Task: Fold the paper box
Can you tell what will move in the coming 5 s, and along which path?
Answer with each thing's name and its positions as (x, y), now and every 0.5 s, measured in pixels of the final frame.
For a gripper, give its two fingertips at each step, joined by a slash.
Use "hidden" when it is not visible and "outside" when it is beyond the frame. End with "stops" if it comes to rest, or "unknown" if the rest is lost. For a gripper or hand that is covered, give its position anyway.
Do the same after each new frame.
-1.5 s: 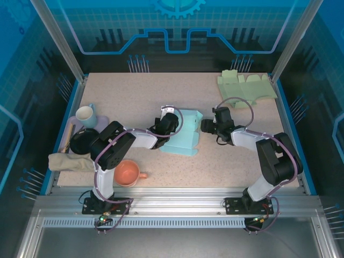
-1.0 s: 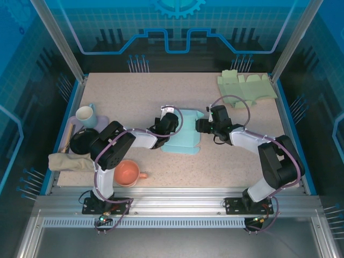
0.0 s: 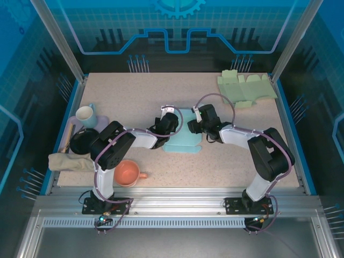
light blue paper box: (182, 128) (182, 129) (182, 129) (182, 129) (182, 129) (181, 129) (181, 128) (184, 127) (186, 128) (188, 128) (189, 129)
robot's right gripper: (191, 124)/(199, 120) (191, 125)/(201, 121) (204, 121)/(216, 119) (199, 127)/(210, 125) (193, 124)/(201, 122) (190, 124)/(197, 122) (194, 120)/(200, 118) (198, 117)/(203, 116) (202, 118)/(208, 119) (198, 119)/(205, 120) (204, 120)/(210, 121)

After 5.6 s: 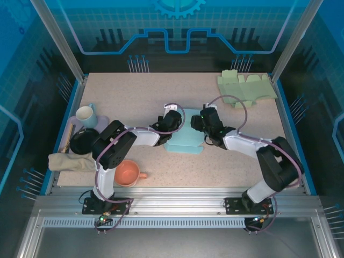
light blue paper box: (184, 128) (184, 128) (184, 128) (184, 128) (185, 127) (190, 112) (177, 135) (184, 131) stops
robot's left gripper: (169, 116)/(170, 116) (169, 116)/(170, 116) (168, 116)/(170, 116) (168, 116)/(170, 116) (170, 113)/(171, 114) (182, 91)/(183, 92) (185, 116)/(185, 117) (190, 116)/(188, 123) (195, 112)/(194, 120) (178, 109)/(188, 118) (168, 132)/(181, 138)
robot's right gripper: (195, 119)/(205, 120) (201, 116)/(210, 118) (202, 116)/(210, 118) (200, 107)/(208, 109) (201, 110)/(209, 112) (228, 114)/(238, 118) (236, 132)/(247, 136) (235, 133)/(246, 136) (236, 133)/(247, 136) (228, 133)/(241, 135) (222, 133)/(237, 134)

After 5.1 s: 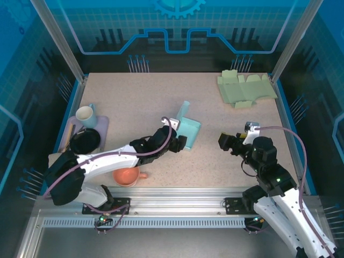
light blue paper box: (186, 129) (190, 131) (194, 135) (196, 140) (197, 141) (198, 143) (197, 141) (197, 138) (197, 135) stops
robot's left gripper: (170, 132)/(183, 137) (174, 134)/(178, 135) (174, 130)/(174, 130) (180, 133)/(181, 133) (183, 134)/(183, 134) (182, 135)/(182, 136) (182, 131)/(182, 132) (182, 131)/(182, 132) (182, 126)/(182, 127) (178, 118)/(178, 118) (180, 123)/(180, 123)
robot's right gripper: (222, 133)/(237, 134) (220, 134)/(235, 134) (219, 134)/(234, 135) (219, 134)/(234, 136) (231, 126)/(243, 134) (223, 126)/(234, 133) (221, 126)/(231, 129) (235, 123)/(246, 125) (222, 125)/(232, 126) (209, 125)/(218, 122) (214, 119)/(223, 114)

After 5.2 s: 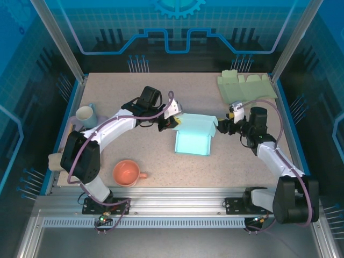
robot's right gripper: (217, 120)/(226, 115) (213, 125)/(222, 119) (207, 130)/(215, 123) (204, 131)/(210, 123) (203, 131)/(207, 123) (202, 132)/(204, 124) (208, 129)/(212, 121) (213, 126)/(218, 119) (208, 127)/(212, 120) (206, 128)/(210, 121) (206, 128)/(207, 126)

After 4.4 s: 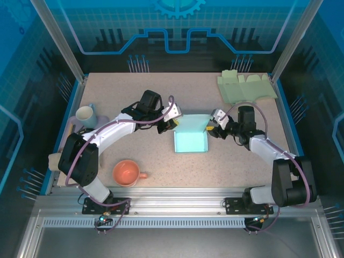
light blue paper box: (191, 134) (190, 135) (190, 135) (191, 137) (187, 136) (186, 129) (184, 133) (182, 134) (182, 135) stops
robot's left gripper: (178, 124)/(178, 124) (177, 125)/(177, 126) (177, 124)/(177, 124) (178, 126)/(178, 126) (178, 118)/(180, 123) (147, 105)/(159, 106) (152, 105)/(160, 95) (161, 116)/(170, 107) (166, 120)/(176, 112) (166, 124)/(176, 117) (162, 134)/(172, 127)
robot's right gripper: (207, 127)/(210, 120) (206, 128)/(207, 125) (206, 128)/(207, 126) (205, 130)/(206, 126) (203, 128)/(203, 128) (204, 123)/(204, 122) (198, 128)/(198, 127) (197, 129)/(197, 129) (197, 128)/(197, 128) (194, 129)/(195, 128) (193, 138)/(195, 131)

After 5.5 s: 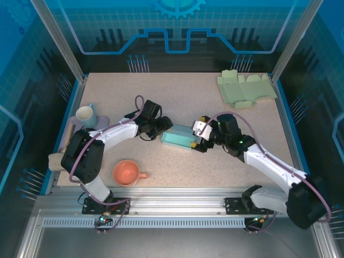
robot's left gripper: (160, 133)/(170, 127) (158, 134)/(169, 128) (157, 137)/(168, 130) (153, 139)/(165, 132) (151, 138)/(165, 132) (156, 141)/(171, 135) (157, 142)/(172, 136) (158, 146)/(173, 139) (159, 148)/(173, 140) (155, 150)/(171, 139) (157, 152)/(172, 140)
robot's right gripper: (192, 142)/(198, 123) (193, 125)/(208, 114) (194, 128)/(211, 124) (190, 135)/(207, 131) (190, 139)/(207, 134) (189, 139)/(206, 135) (189, 139)/(206, 135) stops

